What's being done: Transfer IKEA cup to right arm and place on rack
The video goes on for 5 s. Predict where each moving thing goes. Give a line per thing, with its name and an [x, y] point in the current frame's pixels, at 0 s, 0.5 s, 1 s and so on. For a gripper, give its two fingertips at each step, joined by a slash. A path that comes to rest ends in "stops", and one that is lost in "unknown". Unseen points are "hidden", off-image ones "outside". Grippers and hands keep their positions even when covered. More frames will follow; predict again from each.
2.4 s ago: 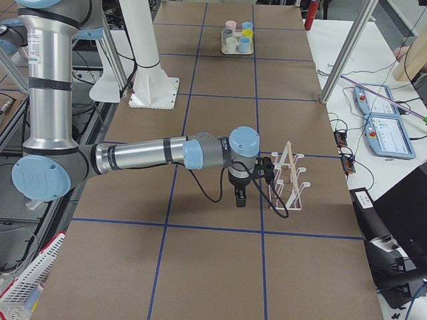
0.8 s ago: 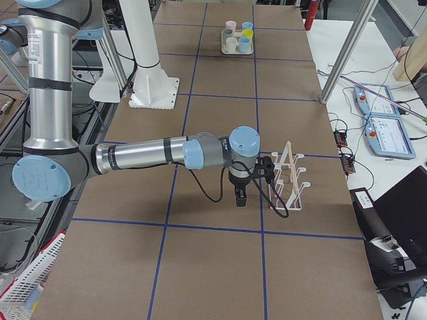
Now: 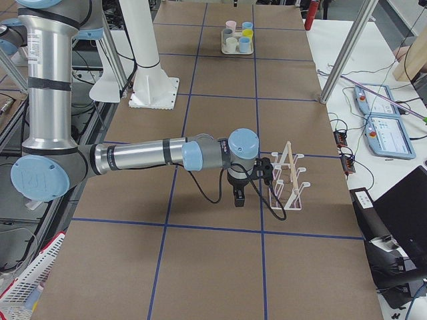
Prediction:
pink cup: [231, 27] [231, 27] [231, 27] [231, 27] [232, 24] [234, 21] [241, 18] [249, 15] [254, 14] [252, 24] [250, 34]
robot's left gripper: [235, 2]/[234, 7] [232, 13]/[232, 18] [231, 18]/[230, 23] [230, 20]/[230, 25] [230, 23]/[230, 24] [233, 17]/[233, 18] [239, 8]/[239, 9] [248, 3]/[249, 3] [251, 10]/[251, 10] [246, 23]/[246, 23] [245, 32]/[245, 32]
robot's right gripper: [235, 181]/[238, 203] [234, 181]/[237, 203] [234, 181]/[237, 202] [233, 180]/[237, 202] [233, 180]/[237, 202] [235, 176]/[239, 197] [239, 163]/[244, 183] [248, 138]/[250, 158] [249, 118]/[250, 137] [249, 100]/[249, 119] [252, 83]/[249, 103]

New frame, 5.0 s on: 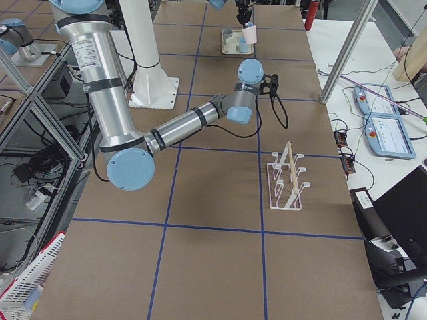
pink cup: [250, 35] [251, 35] [251, 35] [250, 33] [246, 24] [239, 15] [234, 10] [231, 7] [228, 5] stops
robot's left gripper: [245, 32]/[245, 32] [247, 34]/[247, 34] [246, 34]/[247, 34] [246, 34]/[246, 34] [240, 27]/[240, 27] [232, 18]/[233, 17] [224, 9]/[224, 9] [222, 3]/[223, 3] [223, 2]/[223, 2] [223, 3]/[223, 2] [220, 5]/[221, 5]
robot's right gripper: [252, 83]/[249, 102] [258, 71]/[254, 90] [259, 60]/[253, 79] [251, 45]/[244, 64] [246, 32]/[240, 51] [242, 17]/[238, 37] [239, 10]/[235, 29] [235, 4]/[231, 23] outside/[230, 17] stops

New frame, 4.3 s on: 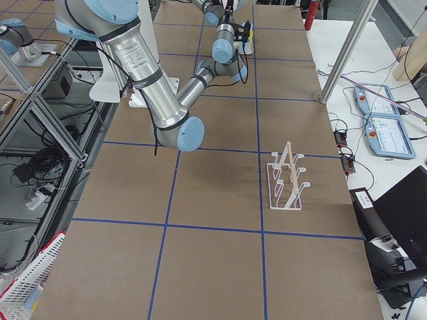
pink cup: [228, 5] [227, 5] [227, 5] [227, 5] [227, 5] [227, 5] [235, 23] [243, 41] [254, 66] [267, 100] [270, 121]
robot's left gripper: [223, 2]/[223, 2] [221, 5]/[221, 4] [220, 6]/[221, 5] [220, 6]/[221, 6] [221, 7]/[221, 6] [218, 8]/[224, 4] [217, 9]/outside [224, 20]/[235, 6] [237, 28]/[246, 17] [251, 19]/[258, 12] [256, 18]/[261, 14]
robot's right gripper: outside/[228, 17] outside/[227, 17] outside/[227, 17] outside/[226, 16] outside/[227, 13] outside/[227, 13] [230, 1]/[228, 15] [240, 26]/[238, 40] [253, 61]/[253, 76] [265, 91]/[267, 106] [270, 120]/[273, 135]

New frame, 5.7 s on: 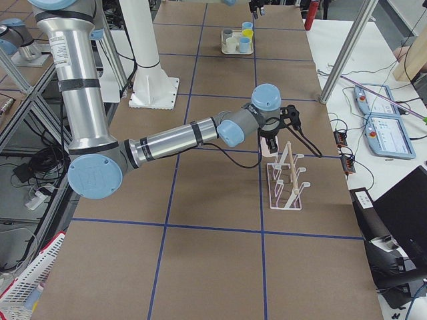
pink cup: [268, 147] [267, 148] [269, 150] [271, 151] [272, 153] [273, 155] [273, 156] [273, 158] stops
robot's left gripper: [256, 19]/[262, 16] [256, 20]/[261, 16] [255, 20]/[261, 16] [255, 20]/[261, 16] [255, 20]/[261, 16] [255, 20]/[261, 16] [255, 20]/[261, 16] [255, 20]/[261, 16] [251, 19]/[254, 18] [243, 16]/[243, 18] [238, 17]/[238, 21]
robot's right gripper: [267, 136]/[271, 150] [266, 138]/[271, 151] [271, 140]/[277, 153] [273, 142]/[278, 155] [271, 144]/[276, 157] [271, 147]/[276, 159] [273, 147]/[278, 160] [272, 144]/[279, 161] [270, 138]/[278, 155] [262, 136]/[270, 153] [260, 136]/[268, 154]

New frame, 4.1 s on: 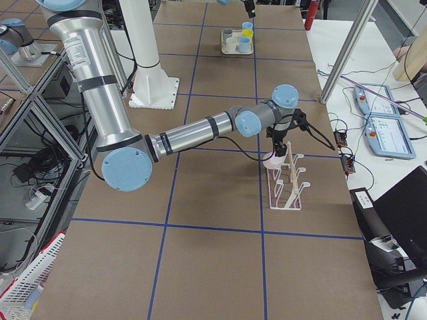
light blue cup: [248, 28] [248, 28] [248, 28] [248, 28] [248, 28] [248, 28] [248, 28] [248, 22] [249, 16] [249, 9] [250, 14]
robot's left gripper: [250, 19]/[253, 18] [242, 16]/[242, 18] [238, 17]/[239, 20] [243, 14]/[243, 19] [248, 17]/[248, 23] [246, 19]/[246, 24] [245, 25]/[245, 28] [244, 26]/[244, 26] [249, 13]/[249, 13] [248, 6]/[248, 6] [247, 11]/[247, 11]
robot's right gripper: [268, 138]/[277, 155] [261, 136]/[269, 153] [259, 136]/[268, 154] [259, 137]/[267, 154] [259, 137]/[267, 154] [259, 135]/[267, 153] [258, 134]/[267, 152] [258, 135]/[267, 152] [259, 131]/[266, 149] [258, 117]/[262, 135] [254, 102]/[256, 121]

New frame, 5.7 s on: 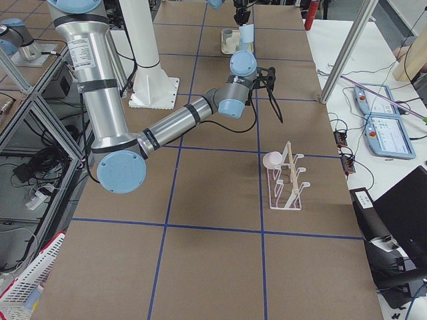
light blue cup: [246, 33] [236, 32] [227, 31] [220, 28] [217, 25] [214, 22] [213, 23] [212, 24] stops
robot's left gripper: [243, 33]/[243, 32] [229, 39]/[230, 38] [219, 36]/[219, 35] [216, 31]/[217, 31] [213, 29]/[213, 28] [208, 27]/[208, 27] [207, 28]/[207, 27] [207, 29]/[207, 29] [206, 30]/[207, 30] [205, 31]/[206, 31] [204, 31]/[208, 27]
robot's right gripper: [251, 80]/[249, 100] [245, 67]/[244, 88] [238, 49]/[237, 70] [226, 33]/[224, 53] [221, 24]/[218, 43] [219, 21]/[216, 40] [217, 21]/[214, 39] [216, 21]/[213, 39] [215, 20]/[213, 38] [215, 21]/[213, 35] [215, 21]/[213, 34]

